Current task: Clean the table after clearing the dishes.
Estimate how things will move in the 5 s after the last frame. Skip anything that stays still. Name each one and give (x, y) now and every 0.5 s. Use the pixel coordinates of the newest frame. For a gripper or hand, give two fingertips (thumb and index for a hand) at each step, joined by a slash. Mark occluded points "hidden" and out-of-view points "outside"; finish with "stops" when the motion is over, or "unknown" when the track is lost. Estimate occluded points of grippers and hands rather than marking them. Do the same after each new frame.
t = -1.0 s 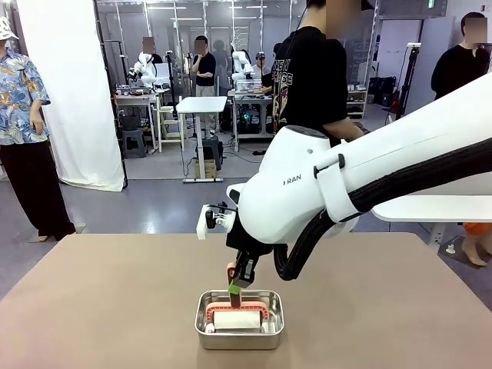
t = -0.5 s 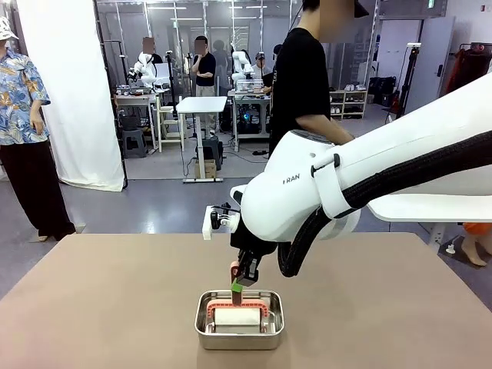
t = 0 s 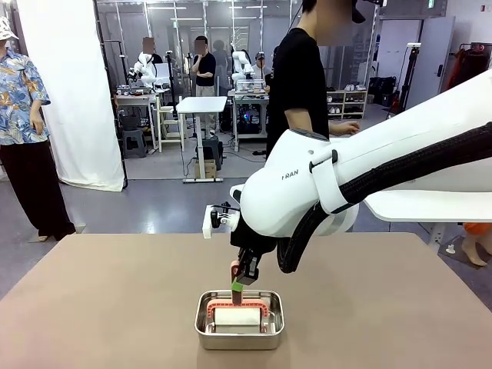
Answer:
human hand on the left: (358, 124)/(362, 131) outside outside (175, 218)/(173, 224) (184, 214)/(183, 221) (191, 214)/(191, 222) (194, 218)/(193, 225) (195, 221)/(193, 228) (196, 224)/(193, 231) stops
robot's right gripper: (236, 283)/(235, 290) (240, 289)/(238, 301) (240, 281)/(238, 303) (241, 268)/(238, 298) (242, 264)/(239, 295) (245, 263)/(242, 293) (245, 263)/(242, 294) (245, 263)/(242, 294) (258, 249)/(252, 273) (330, 210)/(322, 203) (431, 216)/(427, 183)

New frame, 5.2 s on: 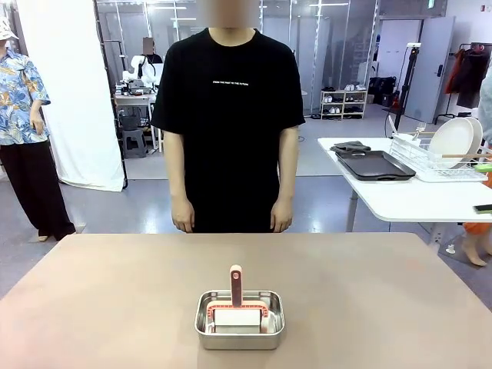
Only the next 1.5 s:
robot's right gripper: (464, 207)/(465, 170) outside outside outside

